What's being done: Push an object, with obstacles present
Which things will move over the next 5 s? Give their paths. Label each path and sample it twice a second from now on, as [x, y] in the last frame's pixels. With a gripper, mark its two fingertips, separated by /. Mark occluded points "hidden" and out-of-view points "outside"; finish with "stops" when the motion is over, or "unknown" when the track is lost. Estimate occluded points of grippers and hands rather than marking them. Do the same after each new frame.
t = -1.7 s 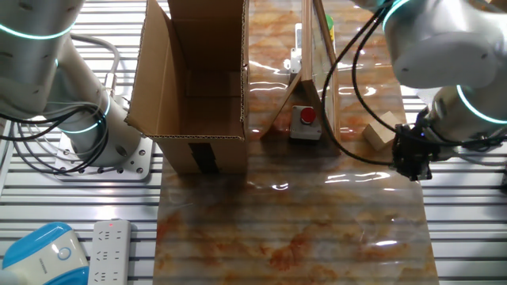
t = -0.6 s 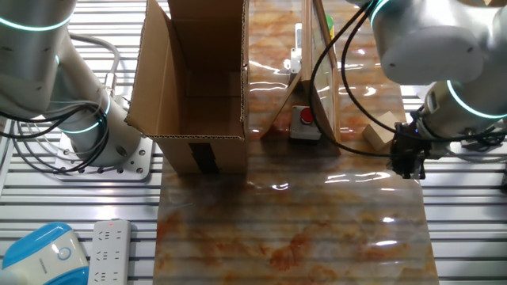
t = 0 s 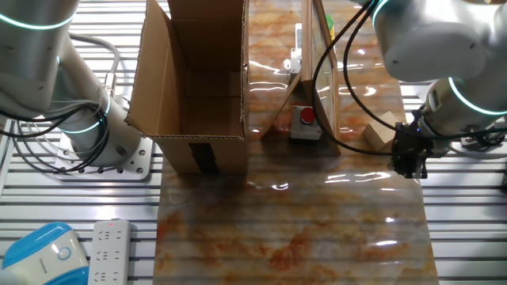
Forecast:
gripper: [392, 168]/[392, 168] [399, 164]/[399, 164] [405, 159]/[405, 159] [409, 156]/[409, 156] [410, 154]/[410, 154] [411, 155]/[411, 155] [412, 152]/[412, 152] [417, 145]/[417, 145] [421, 140]/[421, 140] stops

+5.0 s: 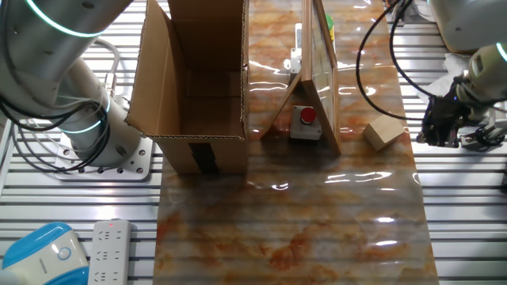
gripper: [421, 141]/[421, 141] [421, 141]/[421, 141] [420, 141]/[420, 141] [421, 146]/[421, 146] [416, 153]/[416, 153] [416, 158]/[416, 158] [413, 160]/[413, 160] stops

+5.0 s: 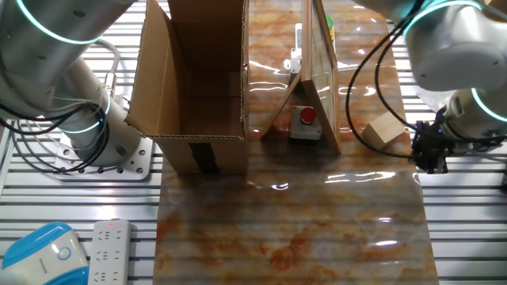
gripper: [413, 162]/[413, 162] [414, 162]/[414, 162] [405, 156]/[405, 156] [400, 153]/[400, 153] [396, 150]/[396, 150] stops

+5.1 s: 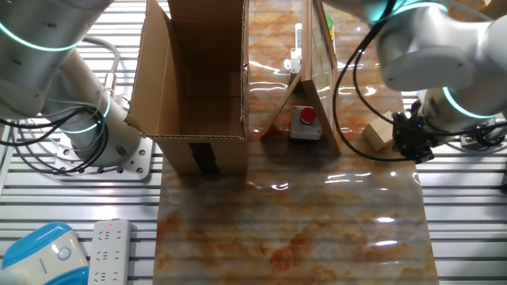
wooden cube: [383, 131] [383, 131] [383, 131] [381, 127] [379, 123] [378, 121] [378, 121] [376, 117] [372, 110] [369, 104] [365, 99]
gripper: [396, 150]/[396, 150] [396, 150]/[396, 150] [393, 150]/[393, 150] [389, 146]/[389, 146] [389, 138]/[389, 138] [389, 137]/[389, 137] [388, 137]/[388, 137] [387, 132]/[387, 132] [385, 123]/[385, 123] [381, 112]/[381, 112] [380, 103]/[380, 103]

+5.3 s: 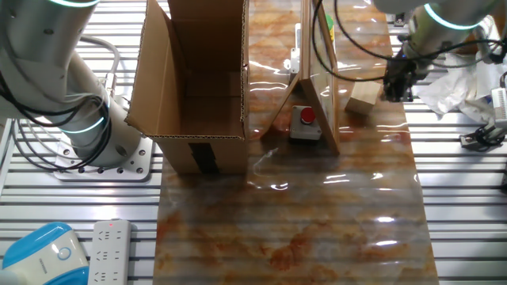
gripper: [386, 101]/[386, 101] [395, 112]/[395, 112] [400, 133]/[400, 133] [407, 139]/[407, 139] [413, 138]/[413, 138] [409, 140]/[409, 140] [399, 142]/[399, 142] [389, 139]/[389, 139] [386, 130]/[386, 130] [385, 125]/[385, 125] [382, 119]/[382, 119]

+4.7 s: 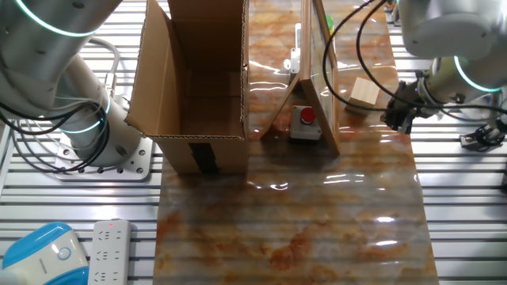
gripper: [384, 122]/[384, 122] [382, 116]/[382, 116] [380, 111]/[380, 111] [382, 104]/[382, 104] [386, 96]/[386, 96] [390, 102]/[390, 102] [391, 116]/[391, 116] [391, 129]/[391, 129] [394, 136]/[394, 136] [410, 146]/[410, 146] [411, 146]/[411, 146]

